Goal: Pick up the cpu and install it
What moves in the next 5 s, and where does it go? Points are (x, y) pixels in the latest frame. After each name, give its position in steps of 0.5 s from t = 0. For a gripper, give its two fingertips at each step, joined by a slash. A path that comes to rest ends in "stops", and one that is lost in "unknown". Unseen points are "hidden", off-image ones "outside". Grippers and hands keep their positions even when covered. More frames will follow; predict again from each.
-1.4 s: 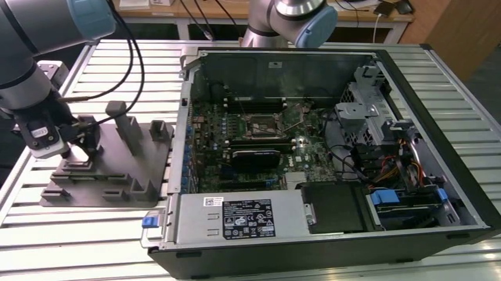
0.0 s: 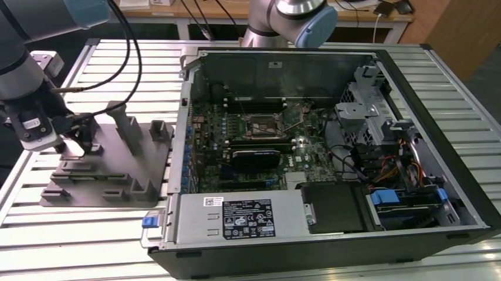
silver square CPU: (72, 150) (69, 147) (67, 144) (64, 141) (62, 137) (59, 133) (56, 130) (53, 126) (49, 121) (45, 117) (41, 112)
gripper: (90, 152)/(68, 152) (88, 150)/(66, 149) (86, 147)/(63, 146) (84, 144)/(61, 143) (82, 140)/(58, 140) (80, 137)/(55, 137) (77, 133)/(52, 133) (75, 130)/(49, 129) (72, 125)/(46, 125) (68, 121)/(42, 120) (65, 116)/(38, 116)

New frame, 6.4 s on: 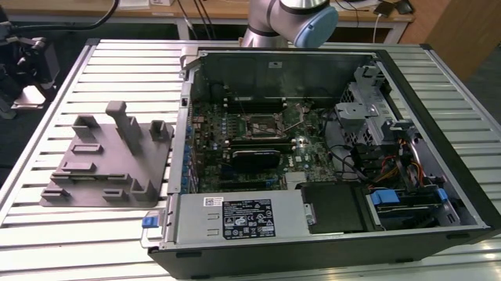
silver square CPU: (28, 98) (24, 92) (20, 87) (18, 84) (19, 84) (29, 84) (45, 83) (61, 83) (75, 83) (89, 83) (104, 82)
gripper: (55, 102)/(26, 101) (51, 96)/(21, 95) (48, 91)/(18, 91) (46, 89)/(16, 88) (47, 89)/(16, 88) (61, 89)/(31, 88) (72, 89)/(42, 88) (85, 89)/(55, 88) (98, 89)/(69, 88) (113, 89)/(83, 88) (127, 89)/(98, 88)

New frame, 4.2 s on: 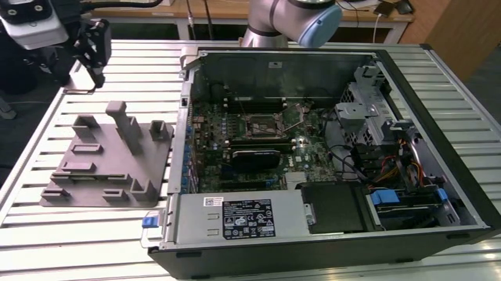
silver square CPU: (80, 83) (95, 83) (110, 82) (125, 82) (140, 82) (155, 82) (170, 82) (185, 81) (200, 81) (214, 81) (230, 81)
gripper: (104, 89)/(74, 88) (119, 89)/(89, 88) (133, 89)/(104, 88) (147, 89)/(119, 87) (162, 88)/(133, 87) (176, 88)/(148, 87) (190, 88)/(162, 87) (204, 88)/(176, 87) (218, 88)/(190, 87) (232, 88)/(204, 87) (246, 88)/(219, 87)

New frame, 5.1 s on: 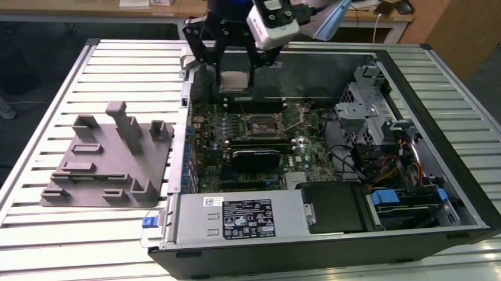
silver square CPU: (233, 81) (247, 81) (258, 81) (266, 81) (274, 81) (281, 81) (284, 83) (284, 87) (283, 91) (282, 94) (281, 97)
gripper: (248, 88)/(222, 87) (262, 88)/(235, 87) (274, 88)/(248, 87) (286, 88)/(260, 87) (295, 88)/(269, 87) (297, 88)/(271, 86) (296, 90)/(271, 88) (296, 93)/(271, 92) (296, 97)/(271, 96) (295, 100)/(270, 99) (293, 102)/(269, 101)

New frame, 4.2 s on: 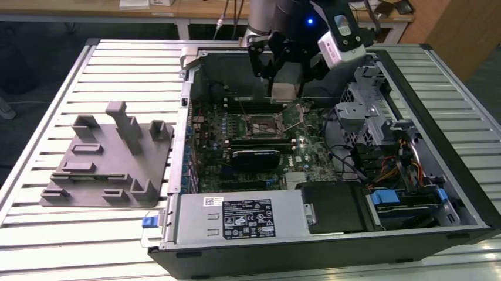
silver square CPU: (283, 93) (282, 95) (281, 97) (280, 100) (279, 102) (278, 104) (277, 106) (276, 108) (275, 109) stops
gripper: (295, 99)/(271, 97) (294, 101)/(270, 100) (293, 103)/(269, 102) (292, 105)/(268, 104) (291, 106)/(268, 105) (290, 108)/(267, 107) (289, 111)/(266, 110) (288, 113)/(266, 112) (287, 115)/(265, 114) stops

